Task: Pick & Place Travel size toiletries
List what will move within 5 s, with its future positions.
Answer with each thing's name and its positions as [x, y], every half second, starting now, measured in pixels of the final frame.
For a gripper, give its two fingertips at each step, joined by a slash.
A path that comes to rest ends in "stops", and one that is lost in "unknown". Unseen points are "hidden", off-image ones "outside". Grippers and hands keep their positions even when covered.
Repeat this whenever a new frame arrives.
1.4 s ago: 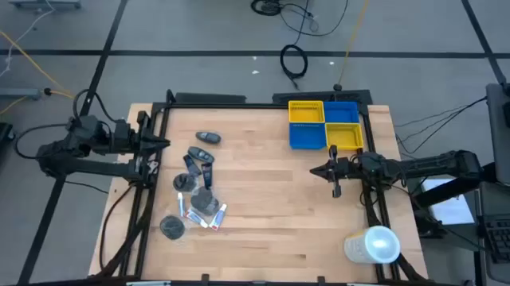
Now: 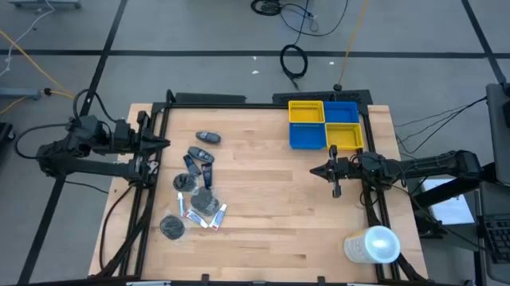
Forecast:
robot's left gripper: [174, 142]/[174, 143] [174, 142]/[174, 143] [175, 142]/[174, 143] [174, 142]/[174, 143] [174, 142]/[174, 143] [173, 129]/[173, 130] [192, 110]/[194, 113] [195, 108]/[199, 114] [206, 121]/[208, 127] [210, 130]/[212, 139] [212, 130]/[212, 141]

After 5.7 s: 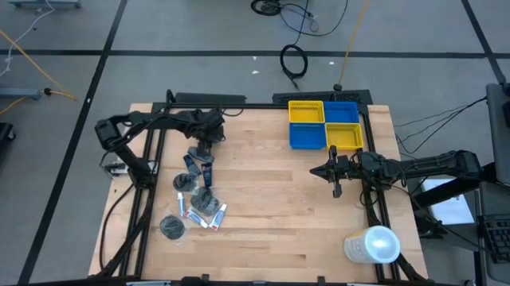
dark gray deodorant stick: [208, 137] [210, 137] [214, 137] [217, 137] [223, 134] [236, 135] [250, 146] [261, 153] stops
robot's left gripper: [209, 135]/[209, 145] [211, 136]/[211, 145] [215, 138]/[216, 146] [218, 139]/[219, 146] [224, 133]/[225, 141] [240, 133]/[239, 142] [255, 144]/[253, 155] [266, 151]/[265, 162] stops
robot's right gripper: [310, 173]/[310, 173] [310, 173]/[310, 173] [310, 173]/[310, 173] [310, 173]/[310, 173] [310, 171]/[310, 171] [312, 164]/[312, 164] [305, 157]/[305, 153] [287, 159]/[289, 146] [270, 160]/[273, 143] [262, 159]/[266, 142] [261, 161]/[263, 145]

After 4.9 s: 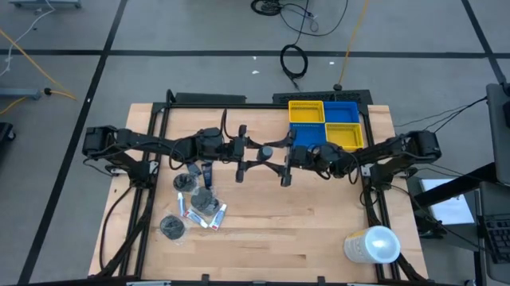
dark gray deodorant stick: [265, 154] [265, 154] [265, 153] [265, 151] [270, 146] [292, 128] [314, 112] [327, 108] [335, 110] stops
robot's left gripper: [268, 150]/[268, 162] [268, 150]/[267, 161] [268, 150]/[267, 161] [266, 138]/[269, 159] stops
robot's right gripper: [261, 160]/[264, 145] [261, 160]/[263, 145] [261, 158]/[263, 146] [261, 154]/[263, 143] [266, 149]/[268, 138] [287, 127]/[294, 119] [311, 105]/[320, 100] [328, 99]/[337, 95] [337, 104]/[346, 101] [337, 106]/[346, 103] [334, 108]/[344, 105]

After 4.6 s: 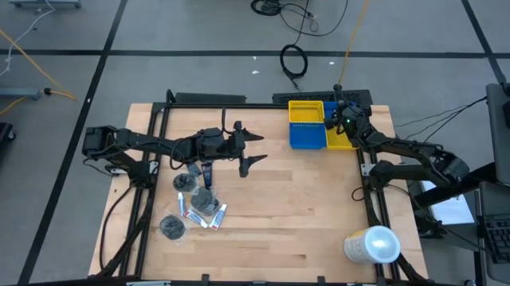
robot's left gripper: [265, 139]/[268, 155] [265, 139]/[268, 155] [265, 139]/[268, 155] [264, 139]/[267, 154] [233, 138]/[238, 151] [209, 159]/[216, 167] [204, 176]/[214, 183] [202, 180]/[213, 185] [203, 178]/[212, 183] [205, 178]/[211, 181] [205, 177]/[210, 179]
robot's right gripper: [336, 107]/[346, 104] [334, 109]/[344, 106] [330, 110]/[342, 105] [327, 109]/[340, 104] [314, 111]/[327, 103] [302, 124]/[313, 114] [298, 129]/[309, 117] stops

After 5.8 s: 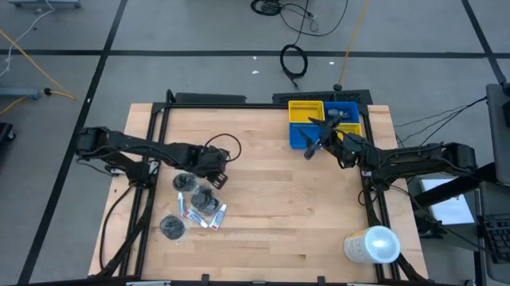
dark navy tube: [220, 160] [247, 162] [259, 170] [264, 177] [263, 179] [262, 181] [261, 176] [270, 159] [282, 145] [294, 138] [305, 132]
robot's left gripper: [215, 171]/[218, 174] [245, 173]/[246, 177] [253, 180]/[252, 184] [259, 186]/[257, 190] [258, 188]/[256, 192] [257, 188]/[255, 193] [258, 179]/[256, 189] [246, 167]/[244, 178] [240, 166]/[238, 175] stops
robot's right gripper: [298, 129]/[307, 118] [291, 144]/[296, 130] [291, 162]/[292, 146] [279, 171]/[279, 155] [271, 173]/[270, 162] [271, 171]/[271, 170] [272, 170]/[272, 170] [281, 158]/[281, 158] [297, 138]/[297, 138] [307, 132]/[307, 132] [309, 134]/[309, 134]

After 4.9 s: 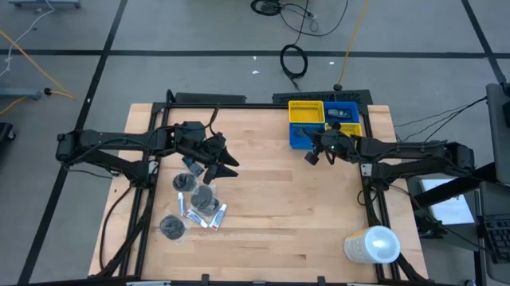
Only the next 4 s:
dark navy tube: [304, 133] [310, 133] [314, 135] hidden [316, 135] stops
robot's left gripper: [240, 166]/[239, 175] [240, 166]/[239, 175] [240, 166]/[239, 175] [227, 154]/[231, 163] [211, 167]/[216, 176] [197, 174]/[207, 179] [191, 177]/[201, 182] [186, 176]/[196, 181] [189, 178]/[189, 178]
robot's right gripper: [308, 134]/[308, 134] [308, 133]/[309, 132] [306, 132]/[308, 129] [295, 142]/[297, 138] [291, 150]/[293, 145] stops

